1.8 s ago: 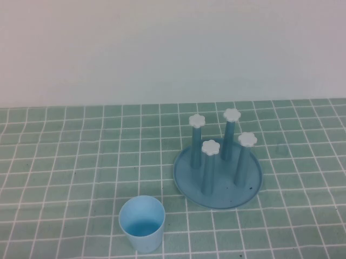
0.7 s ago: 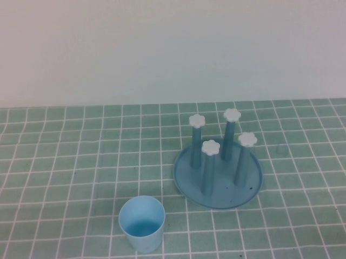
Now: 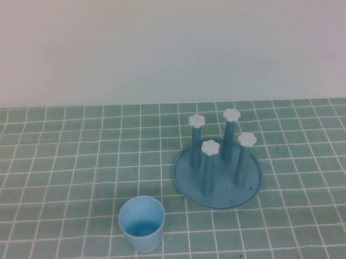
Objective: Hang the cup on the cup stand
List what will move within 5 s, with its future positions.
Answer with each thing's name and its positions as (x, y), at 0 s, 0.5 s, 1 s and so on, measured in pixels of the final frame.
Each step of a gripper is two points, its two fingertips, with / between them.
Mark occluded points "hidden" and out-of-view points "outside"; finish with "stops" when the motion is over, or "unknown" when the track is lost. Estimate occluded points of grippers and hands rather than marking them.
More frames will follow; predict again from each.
light blue cup: (142, 223) (142, 223) (142, 223) (142, 223) (142, 223) (142, 223) (156, 216) (174, 207) (192, 197) (213, 187) (236, 177)
robot's left gripper: outside outside outside (18, 221)/(19, 222) (78, 210)/(79, 211) (106, 190)/(119, 196) (126, 197)/(139, 208) (130, 212)/(135, 216) (170, 188)/(171, 189) (216, 168)/(217, 169) (220, 165)/(222, 165)
robot's right gripper: outside outside outside outside (337, 207)/(337, 207) (336, 211)/(336, 211) (338, 215)/(338, 215) (339, 216)/(339, 215) outside outside (315, 201)/(319, 155)

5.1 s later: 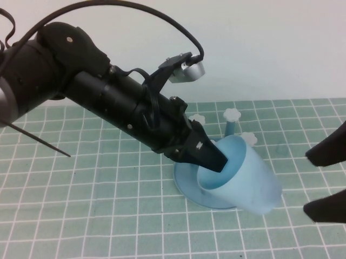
light blue cup: (240, 175) (252, 185) (262, 182) (263, 189) (268, 184) (270, 176) (269, 166) (268, 157) (262, 150) (251, 125) (277, 98)
robot's left gripper: (223, 167)/(224, 167) (236, 171)/(237, 172) (247, 169)/(248, 170) (237, 154)/(245, 162) (220, 131)/(233, 150) (248, 159)/(258, 182) (249, 159)/(259, 183) (256, 177)/(257, 180) (251, 176)/(251, 178) (244, 142)/(245, 144) (269, 115)/(270, 116)
robot's right gripper: (311, 211)/(312, 162) (290, 218)/(293, 167) (267, 218)/(267, 172) (270, 223)/(268, 185) (281, 221)/(285, 187) (270, 210)/(276, 177) (259, 189)/(264, 156) (260, 188)/(264, 153) (260, 193)/(267, 151) (288, 187)/(302, 144) (305, 202)/(329, 167)

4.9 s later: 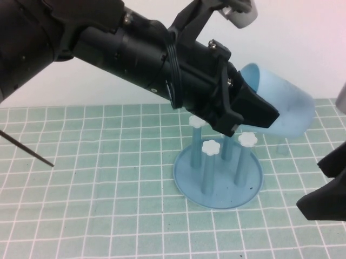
light blue cup: (275, 101) (289, 89) (303, 76) (312, 70) (311, 69) (309, 68) (308, 68) (306, 61) (309, 54) (316, 51) (322, 48)
robot's left gripper: (268, 116)/(269, 118) (293, 71)/(295, 72) (306, 69)/(307, 69) (309, 70)/(311, 71) (309, 70)/(310, 70) (307, 69)/(309, 69) (307, 69)/(309, 69) (306, 71)/(308, 71) (309, 67)/(310, 68) (309, 72)/(324, 78) (265, 93)/(275, 104)
robot's right gripper: (305, 209)/(324, 171) (338, 166)/outside outside outside outside outside (330, 43)/(325, 94) (313, 38)/(311, 90) (290, 22)/(292, 66) (282, 26)/(288, 60) (316, 2)/(339, 16)

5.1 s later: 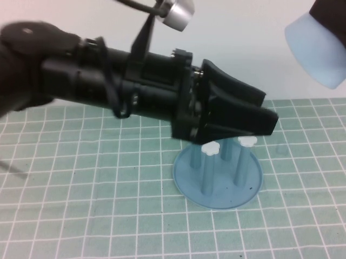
light blue cup: (323, 47) (286, 58) (250, 69) (221, 82) (204, 99) (199, 105) (197, 107) (198, 117) (198, 129) (198, 134) (198, 134)
robot's left gripper: (259, 100)/(269, 116) (178, 121)/(190, 145) (78, 169)/(81, 175) (33, 199)/(38, 205) (32, 199)/(36, 205) (32, 199)/(36, 205) (31, 203)/(36, 208) (30, 205)/(34, 210) (28, 204)/(33, 210) (22, 205)/(24, 207) (41, 169)/(42, 170)
robot's right gripper: (316, 3)/(343, 10) (257, 73)/(283, 54) (221, 117)/(240, 96) (191, 77)/(208, 59) (180, 104)/(195, 85) (177, 108)/(192, 89) (176, 112)/(192, 91) (175, 113)/(193, 91) (174, 114)/(194, 89) (216, 10)/(216, 9) outside

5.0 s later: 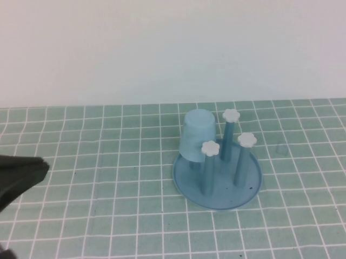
robot's left gripper: (41, 169)/(42, 170) (59, 125)/(61, 126) (66, 145)/(67, 146) (63, 143)/(64, 144) outside outside stops

